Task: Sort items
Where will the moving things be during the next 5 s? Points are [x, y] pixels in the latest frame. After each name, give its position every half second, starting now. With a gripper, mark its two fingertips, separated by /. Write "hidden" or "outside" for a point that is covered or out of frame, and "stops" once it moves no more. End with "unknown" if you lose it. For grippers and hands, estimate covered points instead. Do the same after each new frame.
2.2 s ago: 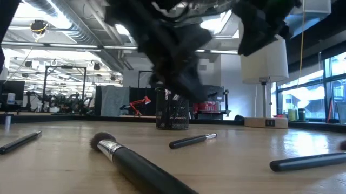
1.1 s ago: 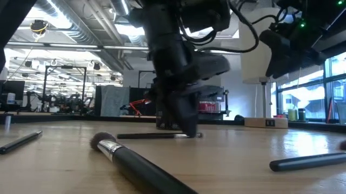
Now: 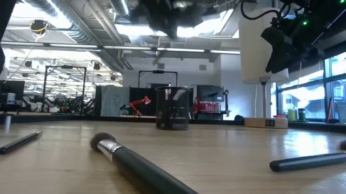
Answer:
small black makeup brush with silver ferrule: hidden hidden hidden [175, 85] [179, 105] stops
robot's left gripper: [174, 41]/[175, 41] [184, 65]/[185, 65] [186, 71]/[188, 71] [185, 67]/[187, 67] [186, 61]/[192, 60] outside [213, 3]/outside [182, 11]/[182, 8] [178, 51]/[180, 45] [174, 59]/[175, 56] [174, 58]/[176, 55]
robot's right gripper: [267, 71]/[273, 72] [267, 71]/[272, 71] [266, 70]/[273, 72] [254, 56]/[261, 60] [254, 38]/[261, 47] [261, 29]/[254, 38] [241, 11]/[236, 18] outside outside [231, 9]/[231, 14] [231, 14]/[231, 16]

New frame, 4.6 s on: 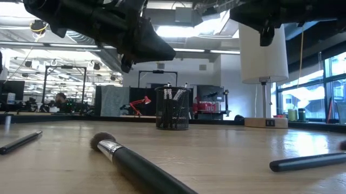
medium black makeup brush: hidden hidden hidden hidden hidden hidden hidden hidden hidden [112, 47] [143, 52]
robot's left gripper: [174, 58]/[175, 56] [174, 58]/[176, 55] [173, 60]/[176, 55] [169, 67]/[172, 63] [116, 91]/[119, 86] [6, 72]/[6, 68] outside outside outside [127, 33]/[124, 36] [136, 39]/[133, 41]
robot's right gripper: [231, 12]/[231, 15] [231, 14]/[231, 17] [233, 32]/[234, 33] [235, 21]/[235, 23] [233, 17]/[233, 20] [232, 21]/[232, 23] [232, 21]/[232, 23] [232, 22]/[232, 24] [232, 23]/[232, 25] [232, 23]/[232, 26] [232, 28]/[232, 30]

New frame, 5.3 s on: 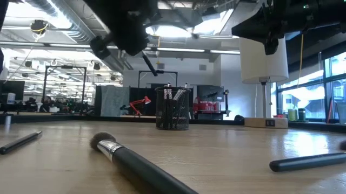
medium black makeup brush: [145, 58] [158, 70] [163, 81] [164, 97] [165, 104] stops
large black powder brush: [142, 167] [142, 167] [142, 167] [142, 167] [142, 167] [142, 167] [142, 167] [145, 166] [161, 149] [176, 107] [153, 81]
robot's left gripper: [141, 47]/[138, 49] [159, 57]/[156, 58] [161, 62]/[157, 64] [167, 54]/[161, 61] [167, 34]/[169, 38] [108, 76]/[112, 73] [120, 63]/[106, 55] [122, 140]/[91, 151] [119, 140]/[114, 143] [171, 60]/[169, 62] [171, 39]/[170, 40]
robot's right gripper: [233, 30]/[233, 32] [232, 30]/[233, 32] [232, 30]/[233, 32] [233, 31]/[233, 32] [233, 33]/[234, 35] [233, 30]/[233, 32] [229, 21]/[229, 23] [230, 28]/[231, 30] [230, 29]/[231, 30] [231, 30]/[231, 32] [231, 33]/[232, 34]

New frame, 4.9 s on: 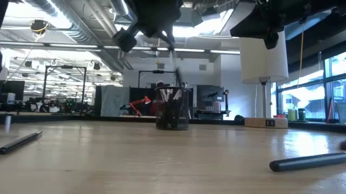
large black powder brush: [176, 68] [62, 133] [34, 135] [34, 135] [34, 135] [34, 135] [34, 135] [34, 135] [41, 135] [47, 137] [41, 137]
thin black makeup brush: [21, 142] [21, 142] hidden hidden hidden hidden hidden hidden hidden [5, 132] hidden
robot's left gripper: [173, 43]/[171, 44] [172, 36]/[171, 37] [68, 57]/[64, 56] outside outside outside outside outside outside outside [80, 58]/[80, 58]
robot's right gripper: [231, 32]/[232, 34] [232, 37]/[233, 39] [236, 46]/[236, 47] [236, 45]/[236, 47] stops

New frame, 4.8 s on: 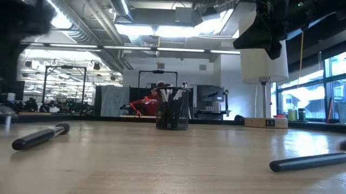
thin black makeup brush: hidden [75, 127] [83, 126] [83, 125] [85, 125] [105, 109] [147, 55] [165, 53] [168, 79] [170, 106] [170, 106]
robot's left gripper: [15, 90]/[15, 90] [101, 62]/[101, 63] [82, 97]/[81, 100] [59, 123]/[57, 126] [56, 127]/[56, 127] [81, 115]/[81, 115] [130, 59]/[130, 59] [148, 51]/[148, 51] [154, 65]/[154, 66] [159, 69]/[156, 71] [156, 50]/[152, 58]

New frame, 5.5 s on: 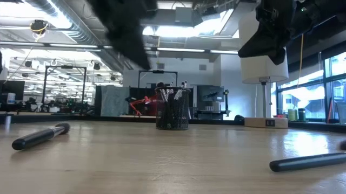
large black powder brush: [41, 137] [41, 137] [41, 137] [42, 137] [44, 136] [43, 137] [42, 137] [42, 137] [39, 137] [81, 105] [148, 58]
robot's left gripper: [148, 70]/[150, 70] [79, 93]/[78, 93] [64, 117]/[74, 116] [57, 120]/[74, 119] [54, 132]/[63, 132] [73, 122]/[74, 122] [65, 98]/[64, 98] [65, 112]/[43, 116] [50, 130]/[31, 134] [75, 111]/[73, 111] [150, 40]/[149, 41]

